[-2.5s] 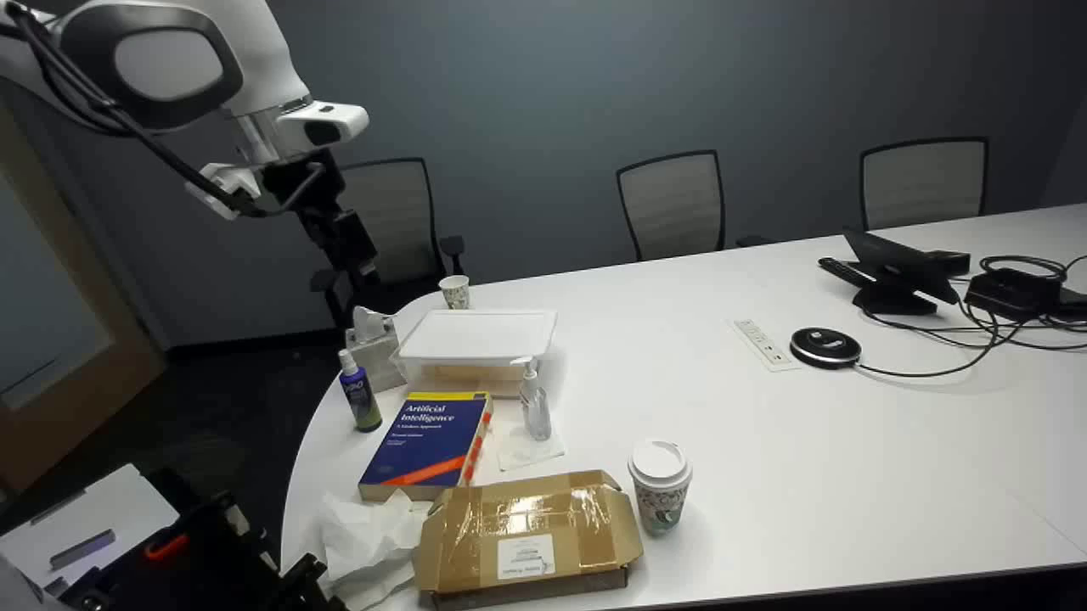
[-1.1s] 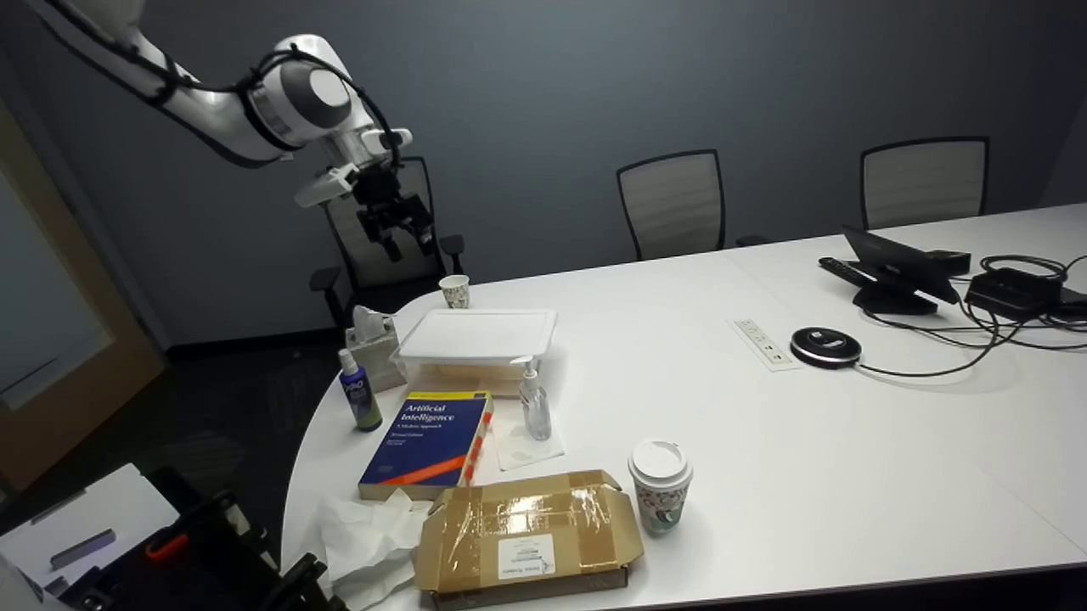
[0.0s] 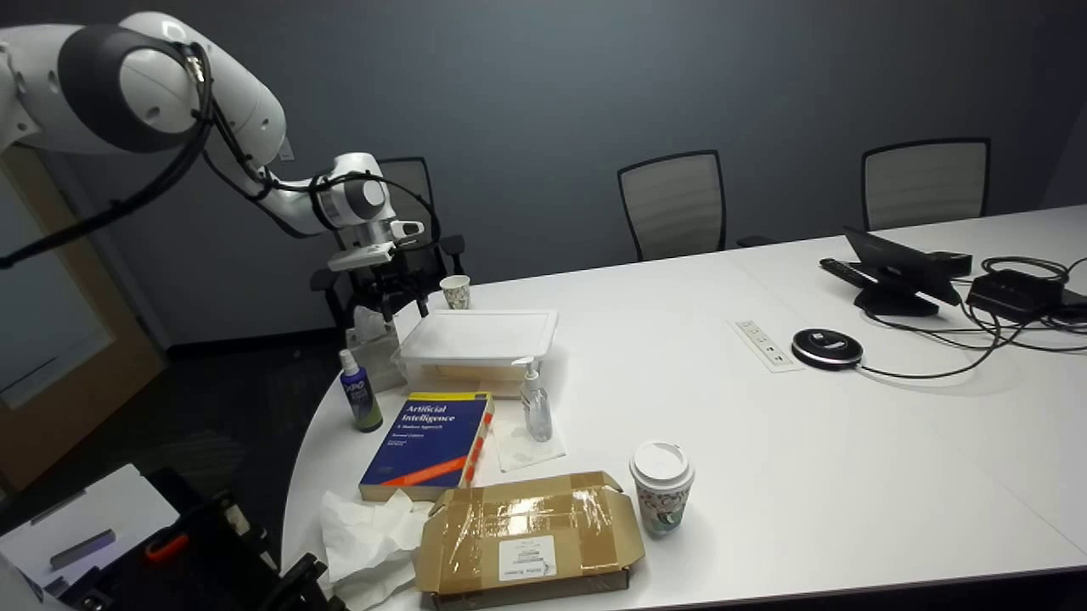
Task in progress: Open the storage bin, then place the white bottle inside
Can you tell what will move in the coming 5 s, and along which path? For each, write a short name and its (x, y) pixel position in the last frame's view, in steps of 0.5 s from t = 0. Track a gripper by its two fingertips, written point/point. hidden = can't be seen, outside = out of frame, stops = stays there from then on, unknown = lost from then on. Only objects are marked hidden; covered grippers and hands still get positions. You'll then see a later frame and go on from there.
white plastic bin lid: (479, 334) (479, 334) (479, 334) (485, 334) (501, 332) (521, 329) (545, 328) (569, 352) (589, 367) (600, 370) (600, 370)
gripper: (425, 315)/(392, 320) (432, 330)/(400, 335) (433, 335)/(401, 340) (441, 337)/(410, 343) (458, 337)/(428, 346) (477, 334)/(448, 344) (502, 333)/(473, 343) (514, 338)/(486, 347) (508, 325)/(482, 329) (514, 302)/(497, 300) (508, 351)/(505, 337)

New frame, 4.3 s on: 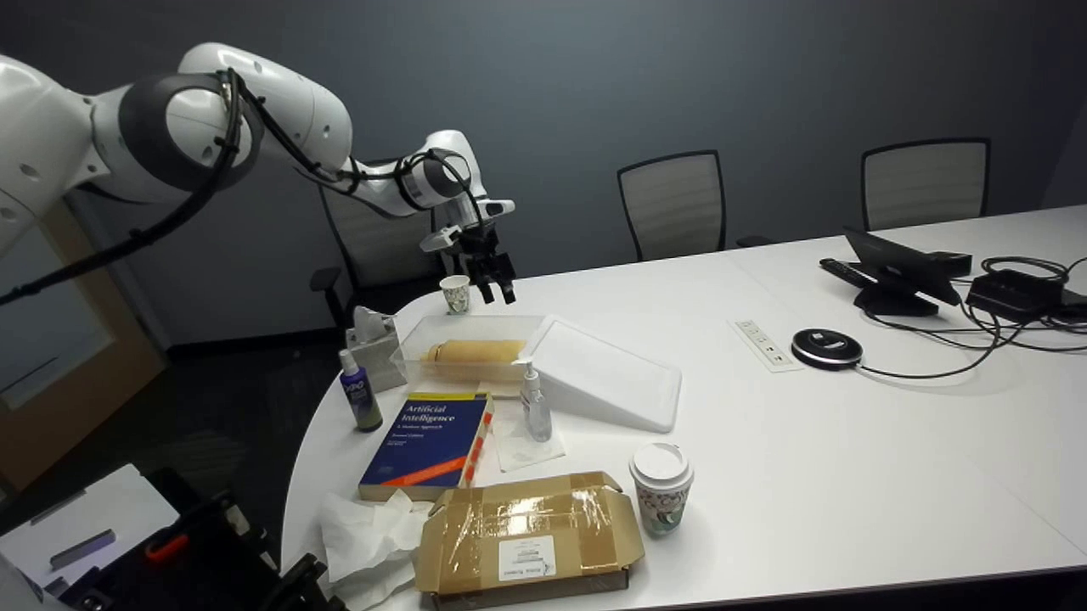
white plastic bin lid: (600, 370) (600, 370) (600, 370) (600, 370) (600, 370) (600, 370) (600, 370) (603, 369) (614, 366) stops
clear white pump bottle: (535, 404) (535, 404) (535, 404) (535, 404) (535, 404) (535, 404) (536, 402) (537, 391) (542, 369) (532, 342) (489, 309)
gripper: (511, 303)/(491, 303) (513, 334)/(505, 325) (500, 373)/(505, 352) (501, 388)/(508, 364) (509, 383)/(515, 359) (518, 376)/(523, 353) (520, 379)/(522, 368) (525, 377)/(525, 375) (535, 356)/(535, 355) (522, 320)/(522, 319) (485, 279)/(484, 280)

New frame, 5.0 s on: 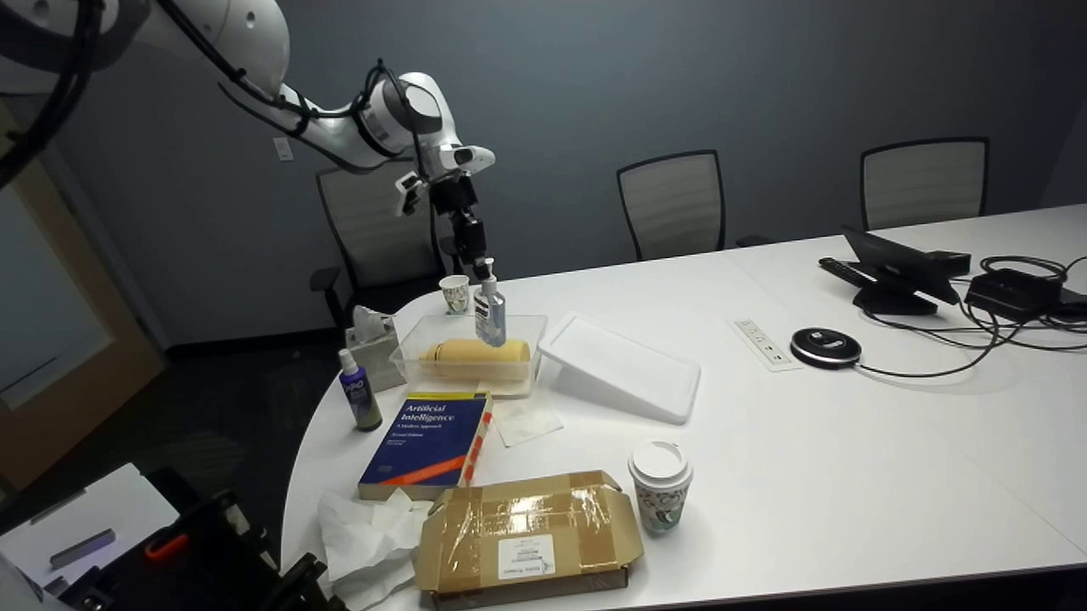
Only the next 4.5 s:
clear white pump bottle: (489, 309) (458, 310) (445, 323) (441, 330) (437, 340) (433, 351) (436, 356) stops
gripper: (485, 279)/(484, 280) (456, 281)/(455, 282) (443, 293)/(442, 294) (444, 305)/(442, 306) (443, 313)/(441, 314) (437, 325)/(435, 326) (438, 330)/(429, 334) (445, 316)/(418, 325) (459, 300)/(431, 306) (474, 295)/(447, 295)

